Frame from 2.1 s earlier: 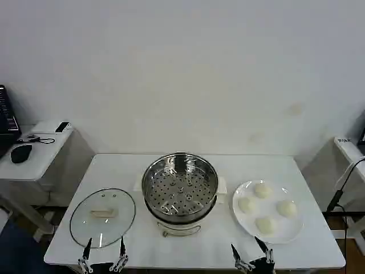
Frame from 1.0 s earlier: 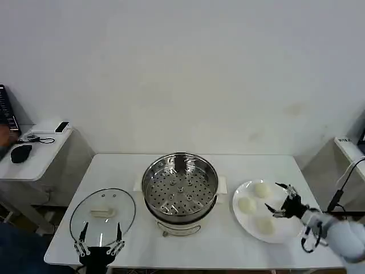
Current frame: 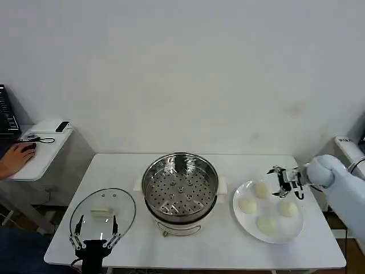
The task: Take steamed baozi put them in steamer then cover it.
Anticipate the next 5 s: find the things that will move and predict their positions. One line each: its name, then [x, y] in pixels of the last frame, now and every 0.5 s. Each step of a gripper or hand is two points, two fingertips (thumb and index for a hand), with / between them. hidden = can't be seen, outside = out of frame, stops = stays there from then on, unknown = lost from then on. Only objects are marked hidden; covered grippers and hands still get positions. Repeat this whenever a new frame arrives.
white baozi: [262, 190] [262, 190] [263, 189] [261, 179] [246, 149] [205, 138] [180, 152] [177, 163] [176, 167] stops
human hand: [13, 148]/[33, 143] [13, 148]/[33, 143] [13, 148]/[32, 143] [13, 148]/[32, 143] [13, 148]/[32, 143] [12, 148]/[32, 143] [12, 148]/[30, 142] [11, 148]/[25, 141] stops
robot's left gripper: [87, 214]/[115, 214] [88, 214]/[116, 214] [89, 213]/[116, 214] [88, 213]/[116, 214] [86, 212]/[114, 213] [90, 213]/[117, 213] [86, 214]/[114, 214] [87, 213]/[114, 213] [86, 213]/[114, 213] [86, 213]/[114, 213] [88, 206]/[115, 208]
robot's right gripper: [266, 197]/[262, 180] [263, 199]/[259, 183] [263, 197]/[260, 185] [264, 184]/[261, 171] [237, 150]/[233, 136] [193, 149]/[185, 135] [180, 169]/[168, 160] [182, 173]/[169, 167] [184, 174]/[167, 167] [189, 161]/[173, 151] [231, 168]/[219, 152]

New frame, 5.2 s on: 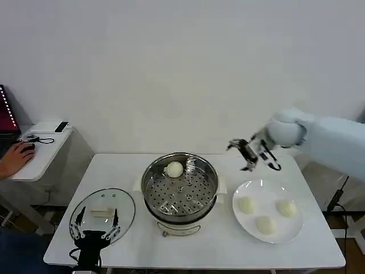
white baozi: [247, 205] [247, 205] [247, 205] [247, 205] [247, 203] [250, 188] [233, 159] [189, 156] [163, 175] [158, 184] [160, 185]
robot's left gripper: [90, 205]/[117, 207] [90, 206]/[117, 208] [90, 206]/[117, 208] [90, 206]/[116, 208] [90, 206]/[117, 208] [90, 204]/[117, 206] [89, 200]/[116, 202] [85, 197]/[113, 199] stops
robot's right gripper: [247, 179]/[237, 162] [256, 206]/[248, 188] [254, 216]/[247, 198] [249, 214]/[244, 197] [249, 213]/[245, 199] [251, 194]/[247, 180] [224, 163]/[220, 148] [181, 172]/[177, 157] [161, 190]/[158, 174] [159, 195]/[156, 178] [163, 191]/[159, 172]

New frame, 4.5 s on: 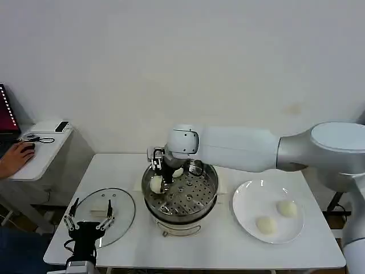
white baozi: [266, 225] [266, 225] [266, 225] [266, 225] [266, 225] [266, 225] [266, 225] [265, 219] [259, 193] [247, 167] [210, 158]
robot's left gripper: [83, 197]/[110, 198] [85, 197]/[112, 198] [87, 198]/[114, 200] [91, 202]/[118, 204] [91, 205]/[118, 208] [90, 207]/[117, 209] [89, 206]/[116, 208] [89, 205]/[116, 207] [90, 205]/[116, 207] [88, 204]/[114, 206] [85, 204]/[112, 206]
robot's right gripper: [159, 195]/[156, 178] [163, 191]/[159, 172] [202, 182]/[197, 162] [253, 199]/[245, 179] [276, 226]/[267, 206] [274, 238]/[266, 218] [269, 235]/[262, 217] [268, 232]/[262, 218] [265, 209]/[260, 194] [242, 167]/[237, 153] [202, 167]/[194, 153]

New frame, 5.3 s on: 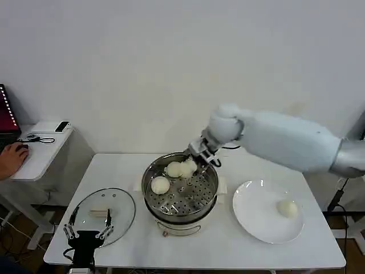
white baozi: [188, 168] [176, 193] [175, 199] stops
white baozi: [287, 208] [287, 208] [287, 208] [287, 208] [287, 208] [287, 208] [287, 208] [287, 208] [287, 208] [276, 187] [266, 167]
robot's left gripper: [82, 206]/[109, 207] [79, 207]/[106, 208] [79, 206]/[107, 207] [81, 205]/[108, 206] [87, 202]/[113, 204] [89, 203]/[115, 205] [90, 205]/[115, 207] [90, 205]/[115, 207] [90, 205]/[115, 207] [89, 203]/[115, 206] [90, 200]/[116, 203]
robot's right gripper: [187, 184]/[177, 172] [181, 204]/[167, 194] [183, 208]/[165, 197] [188, 186]/[172, 172] [240, 178]/[230, 161] [279, 201]/[271, 183] [290, 217]/[283, 199] [291, 218]/[284, 201] [289, 218]/[284, 203] [288, 210]/[283, 196] [263, 175]/[259, 160]

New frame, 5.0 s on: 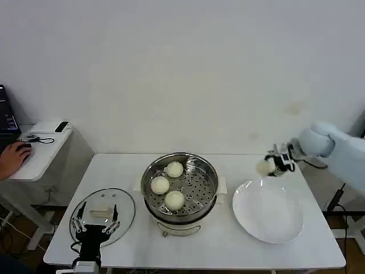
white baozi: [266, 167] [224, 158] [198, 168] [192, 176] [192, 180] [193, 184] stops
robot's left gripper: [90, 200]/[116, 203] [89, 200]/[115, 202] [88, 200]/[114, 202] [87, 201]/[113, 203] [87, 201]/[113, 203] [88, 201]/[114, 203] [85, 207]/[111, 208] [86, 212]/[107, 219] [99, 218]/[108, 229] [99, 213]/[103, 224] [97, 204]/[99, 215]
robot's right gripper: [263, 175]/[259, 160] [219, 166]/[215, 150] [194, 179]/[192, 163] [192, 191]/[191, 176] [191, 190]/[191, 171] [185, 169]/[188, 150] [188, 147]/[202, 129] [242, 155]/[264, 146] [279, 171]/[305, 165] [290, 176]/[318, 172] [293, 181]/[322, 177]

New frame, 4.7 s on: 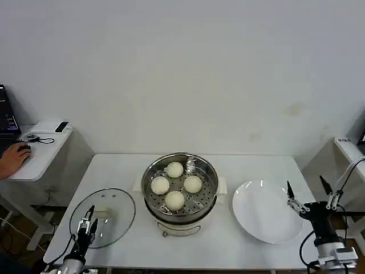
glass lid with cream handle: [103, 218] [103, 218] [102, 217] [102, 217] [96, 216] [90, 209] [98, 198] [107, 186] [126, 182] [146, 181] [162, 179]
robot's left gripper: [98, 209]/[101, 220] [97, 201]/[99, 213] [98, 194]/[100, 205] [100, 199]/[100, 199] [97, 199]/[97, 199] [88, 191]/[88, 191] [80, 172]/[80, 172] [95, 161]/[95, 161] [122, 161]/[122, 161] [145, 161]/[145, 161] [160, 158]/[160, 158]
robot's right gripper: [291, 178]/[319, 174] [294, 182]/[323, 178] [294, 182]/[322, 178] [290, 182]/[318, 178] [284, 180]/[312, 175] [283, 180]/[310, 175] [282, 183]/[309, 178] [273, 186]/[299, 180] [262, 189]/[287, 183] [260, 191]/[284, 185] [257, 193]/[281, 186]

